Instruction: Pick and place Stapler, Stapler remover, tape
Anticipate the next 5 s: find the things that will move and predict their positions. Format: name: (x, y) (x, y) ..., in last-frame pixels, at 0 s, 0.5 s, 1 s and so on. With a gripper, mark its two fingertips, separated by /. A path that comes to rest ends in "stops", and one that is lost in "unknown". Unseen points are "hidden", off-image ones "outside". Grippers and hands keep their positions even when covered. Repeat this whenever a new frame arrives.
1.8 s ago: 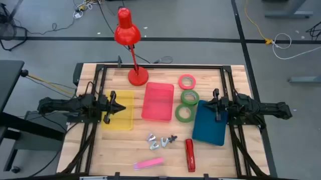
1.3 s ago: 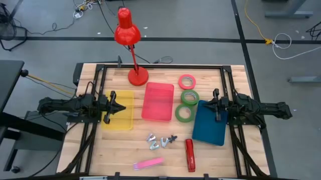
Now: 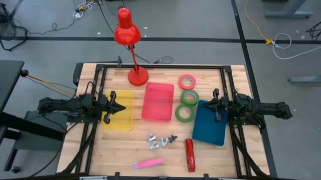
robot's right gripper: (201, 105)/(201, 104) (201, 105)/(201, 104) (201, 105)/(201, 104) (201, 105)/(201, 104) (201, 105)/(201, 104) (201, 105)/(201, 104) (202, 101)/(202, 100) (207, 91)/(207, 91) (209, 84)/(209, 83) (208, 79)/(208, 79) (202, 77)/(202, 76)

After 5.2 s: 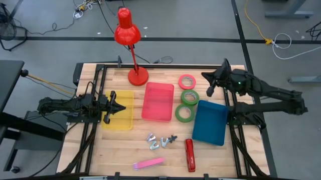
robot's right gripper: (201, 73)/(201, 73) (196, 71)/(197, 71) (193, 70)/(194, 70) (190, 73)/(192, 70) (189, 75)/(192, 69) (187, 78)/(189, 72) (185, 84)/(188, 78) (182, 85)/(185, 80) (181, 86)/(184, 80) (181, 89)/(184, 84) (181, 89)/(183, 86)

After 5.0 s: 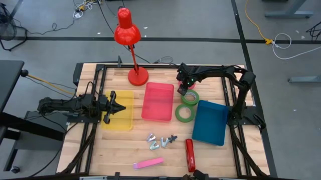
pink tape roll: (187, 82) (187, 82) (189, 77) (197, 76) (199, 86) (202, 101) (205, 115) (206, 118) stops
robot's right gripper: (181, 89)/(183, 86) (182, 88)/(183, 86) (185, 83)/(186, 82) (193, 84)/(194, 82) (197, 95)/(198, 93) (203, 111)/(203, 108) (207, 124)/(207, 122) (206, 124)/(206, 120) (205, 126)/(205, 120) (196, 114)/(196, 108) (192, 101)/(194, 94)

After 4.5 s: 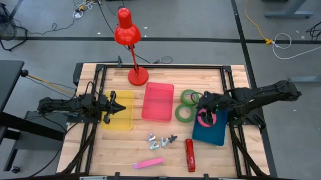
robot's right gripper: (196, 114)/(196, 108) (192, 101)/(194, 94) (189, 102)/(191, 94) (187, 105)/(189, 98) (186, 106)/(188, 98) (186, 104)/(188, 98) (186, 105)/(188, 98) (186, 106)/(188, 98) (185, 105)/(187, 99) stops

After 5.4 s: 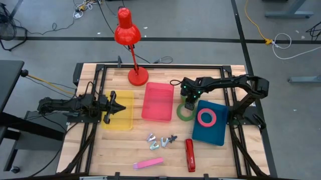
green tape roll: (190, 97) (190, 89) (197, 89) (203, 100) (205, 114) (206, 117) (206, 121) (206, 124) (205, 127) (204, 130) (203, 132)
robot's right gripper: (187, 103)/(187, 100) (187, 97)/(188, 94) (194, 98)/(194, 96) (201, 109)/(201, 107) (209, 124)/(208, 121) (214, 133)/(212, 131) (213, 131)/(212, 128) (213, 132)/(211, 126) (210, 129)/(208, 122) (200, 118)/(200, 110) (193, 112)/(195, 104)

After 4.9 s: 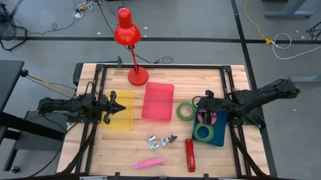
robot's right gripper: (195, 112)/(196, 105) (187, 116)/(188, 107) (184, 119)/(186, 111) (183, 120)/(185, 112) (182, 118)/(184, 110) (182, 119)/(184, 111) (183, 121)/(185, 113) (184, 120)/(185, 114) (184, 118)/(184, 116) (184, 118)/(185, 116) (185, 113)/(185, 111)

